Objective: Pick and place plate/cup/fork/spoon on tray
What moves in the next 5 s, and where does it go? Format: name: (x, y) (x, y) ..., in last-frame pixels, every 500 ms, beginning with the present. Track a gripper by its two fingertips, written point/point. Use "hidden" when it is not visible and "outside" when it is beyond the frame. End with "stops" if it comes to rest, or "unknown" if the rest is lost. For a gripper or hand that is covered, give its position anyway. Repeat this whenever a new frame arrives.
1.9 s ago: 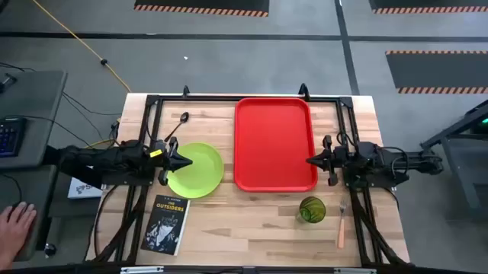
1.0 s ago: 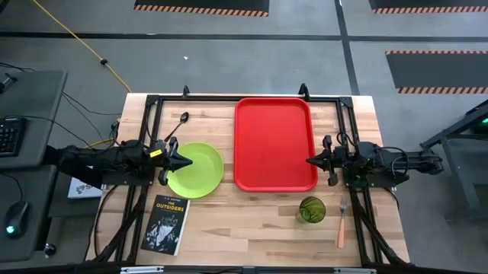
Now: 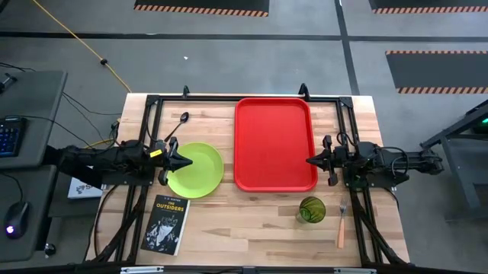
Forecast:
red tray: (275, 145) (275, 145) (275, 145) (275, 145) (275, 145) (275, 145) (275, 145) (270, 146) (263, 149) stops
robot's right gripper: (306, 161)/(306, 161) (306, 161)/(306, 161) (306, 159)/(306, 159) (321, 139)/(321, 139) (300, 124)/(300, 124) (316, 122)/(316, 122) (314, 118)/(314, 118) (302, 111)/(302, 111) (285, 111)/(285, 111) (277, 141)/(277, 141) (303, 175)/(303, 175)

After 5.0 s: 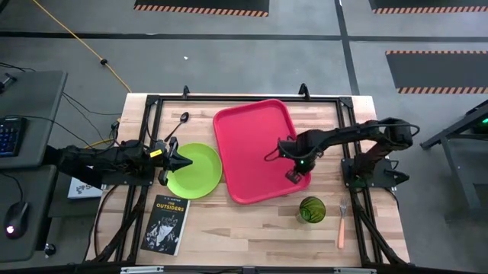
red tray: (262, 151) (268, 152) (278, 151) (278, 151) (278, 151) (277, 153) (270, 159) (266, 163) (265, 164) (266, 162) (264, 156)
lime green plate: (194, 170) (194, 170) (194, 170) (194, 170) (194, 170) (194, 170) (186, 176) (181, 179) stops
robot's right gripper: (303, 175)/(303, 175) (315, 171)/(315, 171) (314, 141)/(314, 141) (289, 107)/(289, 107) (283, 100)/(283, 100) (284, 102)/(284, 102) (267, 106)/(267, 106) (255, 117)/(255, 117) (296, 158)/(296, 158) (321, 156)/(321, 156) (312, 131)/(312, 131)

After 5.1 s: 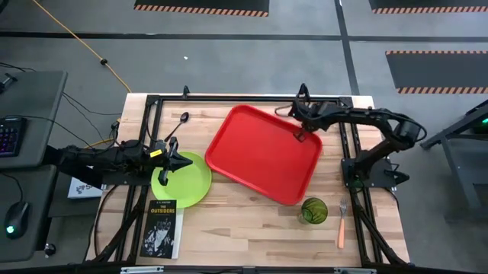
red tray: (264, 155) (264, 155) (266, 153) (269, 151) (271, 147) (274, 142) stops
robot's right gripper: (309, 125)/(309, 125) (313, 153)/(313, 153) (321, 127)/(321, 127) (314, 136)/(314, 136) (319, 129)/(319, 129) (316, 119)/(316, 119) (316, 111)/(316, 111) (299, 112)/(299, 112) (304, 110)/(303, 112) (324, 146)/(326, 146) (332, 167)/(339, 166)

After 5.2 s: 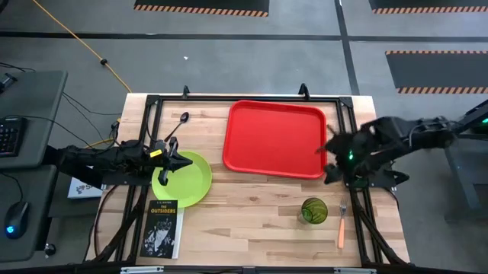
translucent green cup: (313, 211) (313, 211) (313, 211) (313, 211) (313, 212) (292, 190) (299, 106) (308, 109) (312, 112) stops
robot's right gripper: (326, 184)/(333, 180) (319, 204)/(327, 197) (315, 211)/(324, 204) (315, 212)/(324, 204) (317, 207)/(324, 202) (305, 178)/(305, 178) (308, 102)/(308, 102) (318, 101)/(318, 101) (319, 108)/(319, 108) stops

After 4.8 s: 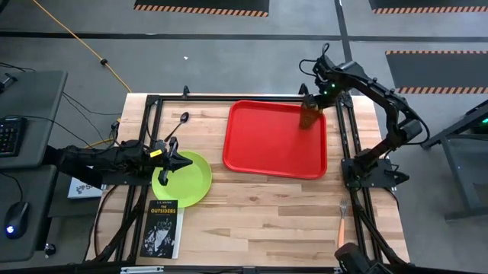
robot's left gripper: (193, 163)/(193, 163) (193, 162)/(193, 162) (193, 162)/(193, 163) (193, 162)/(193, 162) (193, 163)/(193, 163) (193, 162)/(193, 163) (193, 163)/(193, 163) (193, 163)/(193, 163) (188, 155)/(188, 155) (191, 144)/(191, 146) (197, 155)/(198, 163)
robot's right gripper: (319, 109)/(320, 109) (318, 109)/(324, 108) (320, 110)/(327, 108) (321, 109)/(328, 107) (324, 103)/(330, 101) (320, 92)/(324, 91) (303, 108)/(301, 107) (292, 121)/(289, 116) (267, 134)/(266, 128) (262, 124)/(262, 119) (262, 133)/(263, 127)

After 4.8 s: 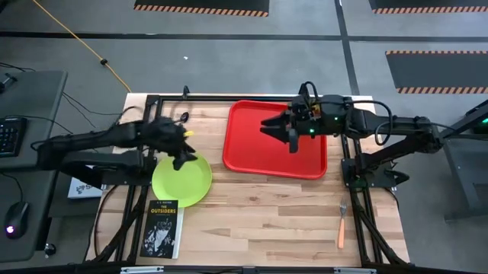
lime green plate: (181, 180) (181, 180) (181, 180) (181, 181) (191, 172) (216, 150) (244, 137) (259, 142) (259, 137) stops
robot's left gripper: (195, 152)/(197, 158) (204, 152)/(202, 160) (201, 157)/(198, 164) (198, 160)/(195, 163) (201, 149)/(201, 149) (207, 116)/(207, 116) (230, 110)/(230, 110) (244, 123)/(244, 123) (242, 116)/(242, 116) (238, 112)/(241, 115) (236, 96)/(241, 100)

